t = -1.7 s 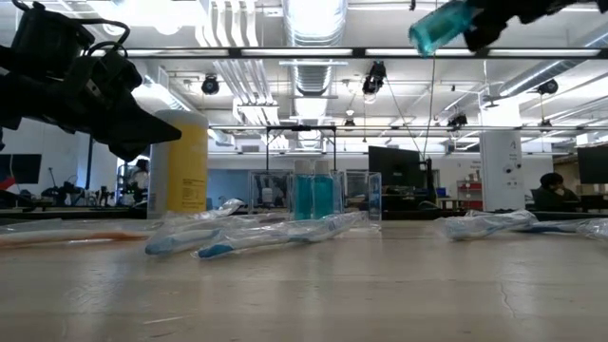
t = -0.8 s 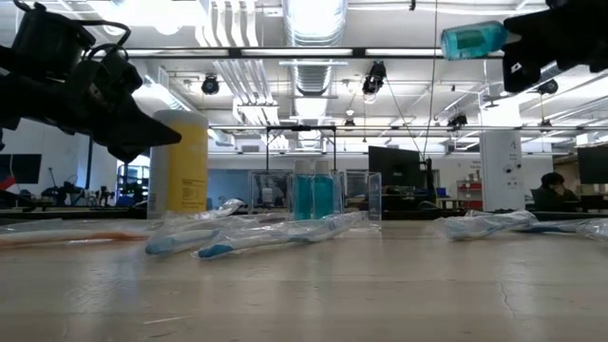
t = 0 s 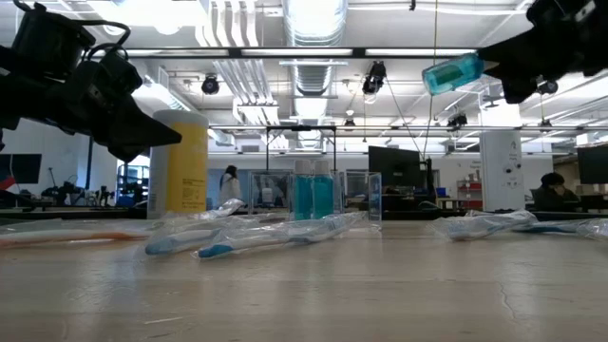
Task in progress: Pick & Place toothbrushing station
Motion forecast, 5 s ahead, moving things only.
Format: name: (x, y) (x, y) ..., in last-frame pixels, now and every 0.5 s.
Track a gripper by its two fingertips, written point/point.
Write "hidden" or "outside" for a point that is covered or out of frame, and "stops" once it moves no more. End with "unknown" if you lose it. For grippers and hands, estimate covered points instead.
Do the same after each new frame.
small blue mouthwash bottle: (460, 72) (402, 54) (353, 63) (318, 114) (310, 142) (310, 163) (310, 178) (309, 187) stops
robot's right gripper: (476, 58)/(471, 65) (420, 31)/(418, 37) (345, 50)/(344, 54) (314, 103)/(314, 105) (311, 128)/(311, 130) (308, 142)/(308, 144) (307, 157)/(307, 158) (303, 162)/(303, 163) (301, 163)/(302, 165) (316, 61)/(315, 71) outside

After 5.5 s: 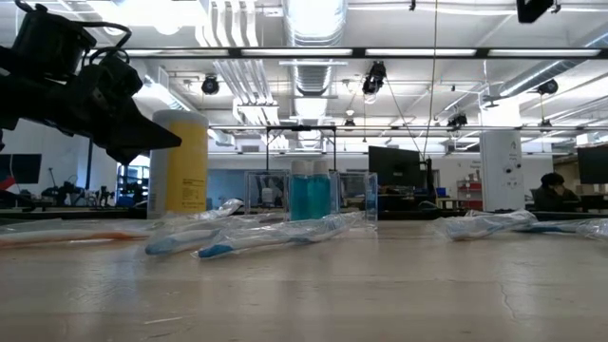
robot's right gripper: outside (499, 13)/(498, 14) (499, 24)/(498, 25) (561, 26)/(560, 28) outside outside outside outside outside outside outside

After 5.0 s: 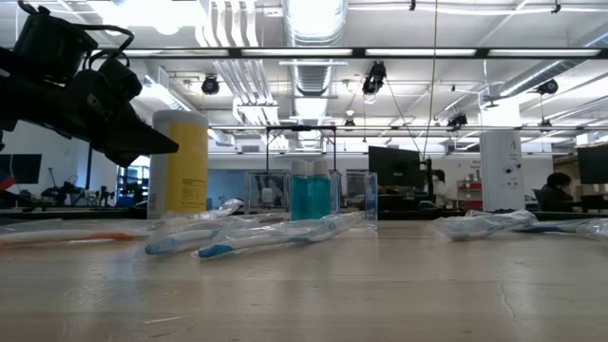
small blue mouthwash bottle: hidden hidden hidden (498, 27) (500, 51) (485, 53) (416, 41) (311, 145) (256, 208) (231, 237) (231, 237)
wrapped blue and white toothbrush: (280, 236) (280, 236) (280, 236) (280, 236) (280, 236) (280, 236) (280, 236) (279, 236) (272, 242) stops
wrapped blue and white toothbrush: (211, 235) (211, 235) (211, 235) (211, 235) (211, 235) (211, 235) (211, 235) (207, 235) (181, 235) (169, 236) (169, 236)
robot's left gripper: (174, 145)/(174, 145) (174, 145)/(174, 145) (174, 146)/(174, 145) (173, 149)/(173, 148) (174, 147)/(174, 146) (174, 147)/(174, 147) (176, 149)/(176, 148) (172, 156)/(172, 156) (167, 165)/(167, 165) stops
robot's right gripper: outside outside outside (525, 5)/(516, 18) (532, 44)/(522, 54) (510, 30)/(503, 39) (437, 21)/(435, 26) (351, 54)/(351, 54) (342, 72)/(342, 72) outside (320, 19)/(314, 24)

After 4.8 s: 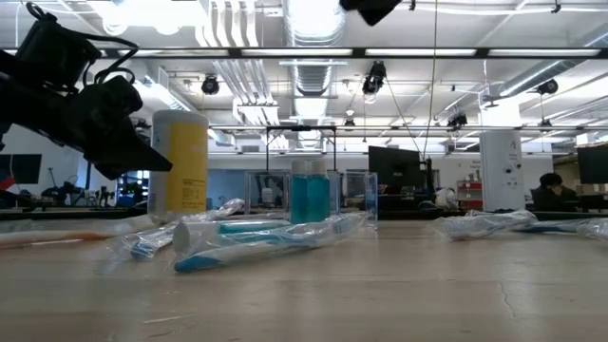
small blue mouthwash bottle: (231, 237) (231, 237) (231, 237) (228, 237) (225, 237) (217, 208) (217, 237) (219, 237) (217, 238) (204, 230) (202, 212)
wrapped blue and white toothbrush: (169, 236) (169, 236) (169, 236) (169, 236) (169, 236) (164, 237) (161, 237) (161, 237) (161, 237) (156, 237) (151, 237)
robot's left gripper: (168, 162)/(168, 162) (168, 164)/(168, 164) (167, 166)/(167, 165) (167, 166)/(167, 166) (166, 167)/(166, 166) (166, 168)/(166, 168) (166, 169)/(165, 168) (165, 169)/(165, 168) (163, 172)/(163, 172) stops
robot's right gripper: (343, 8)/(343, 9) (255, 77)/(238, 84) (253, 195)/(226, 188) (261, 231)/(240, 224) (260, 245)/(246, 241) (247, 198)/(242, 197) (248, 205)/(248, 205) (247, 201)/(231, 197) (249, 233)/(221, 221) (235, 238)/(225, 235) (229, 218)/(225, 217)

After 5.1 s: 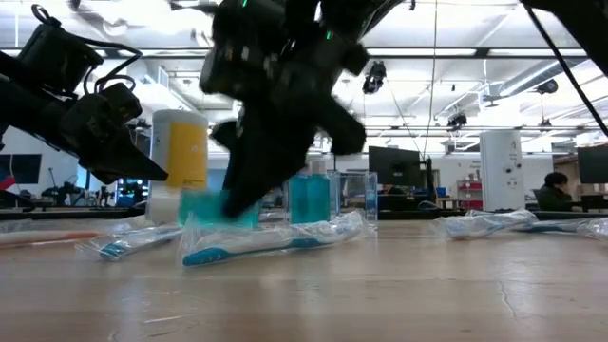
small blue mouthwash bottle: (203, 207) (234, 0) (337, 77) (426, 186) (462, 230) (462, 230) (467, 230) (460, 229) (440, 226) (399, 203) (364, 164)
wrapped blue and white toothbrush: (272, 241) (272, 241) (272, 241) (239, 243) (226, 244) stops
toothbrush in clear wrapper: (485, 225) (485, 225) (485, 225) (498, 224) (503, 224) stops
robot's left gripper: (162, 174)/(162, 174) (162, 172)/(162, 172) (181, 123)/(181, 123) (190, 122)/(190, 121) (182, 135)/(182, 135) (178, 144)/(178, 143) (177, 145)/(177, 145) (176, 147)/(176, 146) (172, 154)/(171, 154) (170, 156)/(170, 156) (187, 92)/(187, 91)
robot's right gripper: (228, 199)/(225, 198) outside outside (347, 87)/(347, 87) (407, 129)/(406, 129) (425, 137)/(437, 156) (434, 209)/(457, 219) (453, 248)/(463, 248) (455, 255)/(457, 254) (410, 224)/(411, 225) (326, 128)/(327, 132)

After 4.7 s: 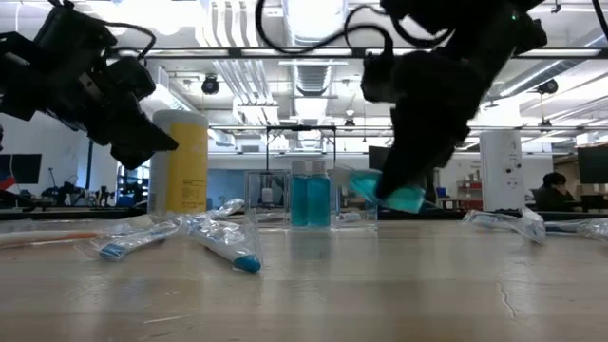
small blue mouthwash bottle: (378, 188) (355, 148) (332, 108) (318, 82) (316, 80) (317, 82) (317, 85) (314, 85) (306, 83) (297, 81) (290, 108)
robot's left gripper: (175, 139)/(175, 139) (196, 75)/(196, 75) (255, 42)/(246, 27) (305, 59)/(290, 45) (308, 66)/(292, 53) (316, 65)/(306, 56) (314, 70)/(307, 64) (313, 71)/(306, 66) (310, 76)/(302, 71) (298, 67)/(291, 65) (291, 97)/(286, 95)
robot's right gripper: (377, 190)/(378, 192) (313, 113)/(316, 116) (314, 89)/(317, 91) (314, 87)/(316, 88) (313, 89)/(316, 91) (313, 90)/(316, 91) (314, 91)/(317, 93) (314, 91)/(317, 93) (310, 85)/(319, 90) (320, 86)/(336, 90) (378, 76)/(380, 82)

